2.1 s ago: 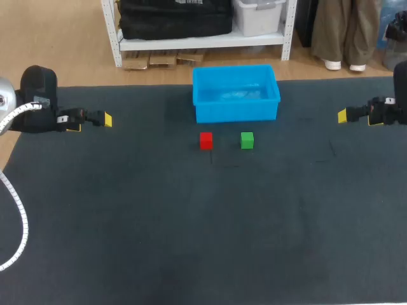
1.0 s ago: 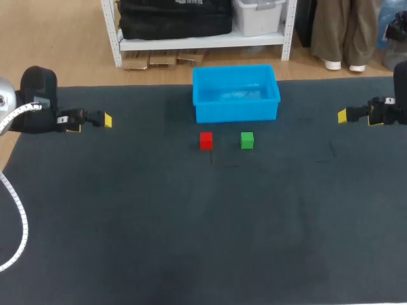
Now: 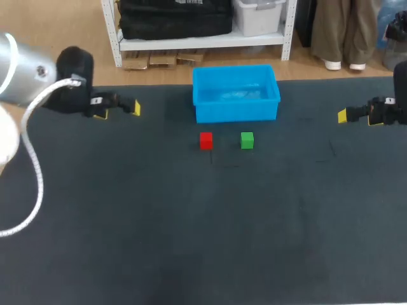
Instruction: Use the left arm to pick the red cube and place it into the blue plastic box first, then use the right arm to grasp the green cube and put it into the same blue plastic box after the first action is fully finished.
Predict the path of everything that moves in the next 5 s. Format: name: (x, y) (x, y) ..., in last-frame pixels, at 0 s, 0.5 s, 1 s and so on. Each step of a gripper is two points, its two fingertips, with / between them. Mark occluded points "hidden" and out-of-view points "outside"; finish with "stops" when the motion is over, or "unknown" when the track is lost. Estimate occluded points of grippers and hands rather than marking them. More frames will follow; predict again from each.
robot's left gripper: (106, 115)/(137, 113) (125, 106)/(158, 103) (136, 104)/(172, 101) (148, 102)/(184, 99) (158, 104)/(195, 102) (167, 104)/(203, 102) (173, 111)/(209, 109) (179, 116)/(215, 115) (181, 124)/(216, 124) (183, 130)/(217, 129) (184, 138)/(217, 138)

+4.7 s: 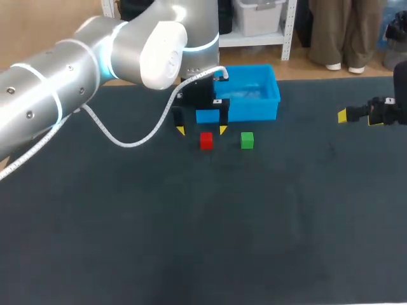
red cube: (206, 141) (206, 141) (206, 141) (206, 141) (202, 142) (203, 140) (202, 131) (201, 119) (201, 107) (200, 97) (201, 82)
robot's left gripper: (184, 132)/(217, 132) (185, 141)/(218, 141) (185, 146)/(218, 145) (184, 147)/(217, 146) (195, 147)/(206, 147) (195, 146)/(207, 146) (194, 137)/(205, 137) (192, 125)/(204, 125) (193, 114)/(205, 113) (193, 104)/(205, 103) (195, 89)/(207, 89)

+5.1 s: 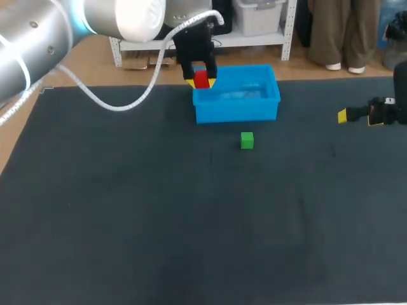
red cube: (201, 79) (205, 69) (210, 59) (213, 54) (213, 56) (213, 59) (215, 63) (215, 69) (217, 79) (218, 90) (219, 96)
robot's left gripper: (195, 85)/(207, 85) (195, 68)/(208, 68) (205, 59)/(217, 58) (208, 59)/(220, 58) (209, 61)/(220, 60) (208, 63)/(220, 62) (211, 67)/(222, 65) (209, 73)/(220, 71) (208, 81)/(218, 79) (201, 80)/(228, 77) (200, 75)/(230, 71)

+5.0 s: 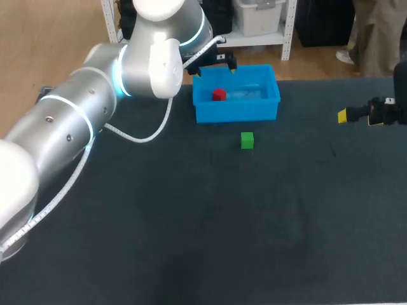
robot's left gripper: (200, 75)/(230, 71) (196, 66)/(227, 63) (185, 66)/(216, 66) (176, 60)/(208, 61) (165, 60)/(196, 63) (157, 65)/(185, 70) (151, 78)/(177, 86) (146, 88)/(169, 97) (140, 96)/(161, 107) (138, 102)/(158, 113) (137, 102)/(157, 113)

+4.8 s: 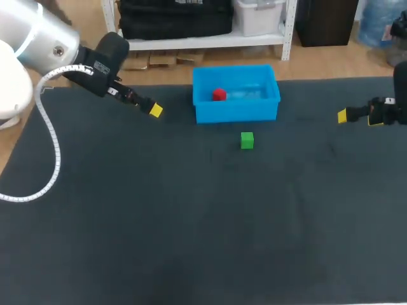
robot's right gripper: (340, 120)/(368, 122) (338, 122)/(366, 124) (319, 116)/(347, 118) (303, 109)/(332, 110) (290, 104)/(320, 105) (274, 101)/(306, 101) (263, 103)/(296, 103) (256, 100)/(291, 99) (253, 100)/(288, 98) (245, 102)/(280, 98) (239, 105)/(274, 100)

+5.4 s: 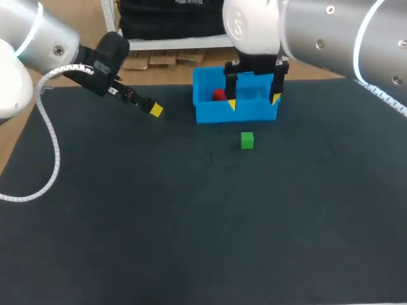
robot's right gripper: (236, 109)/(271, 104) (234, 116)/(269, 111) (233, 124)/(268, 120) (230, 129)/(265, 125) (229, 133)/(263, 129) (231, 138)/(265, 134) (230, 140)/(263, 137) (230, 144)/(262, 141) (231, 146)/(263, 144) (237, 146)/(255, 145) (243, 146)/(254, 145)

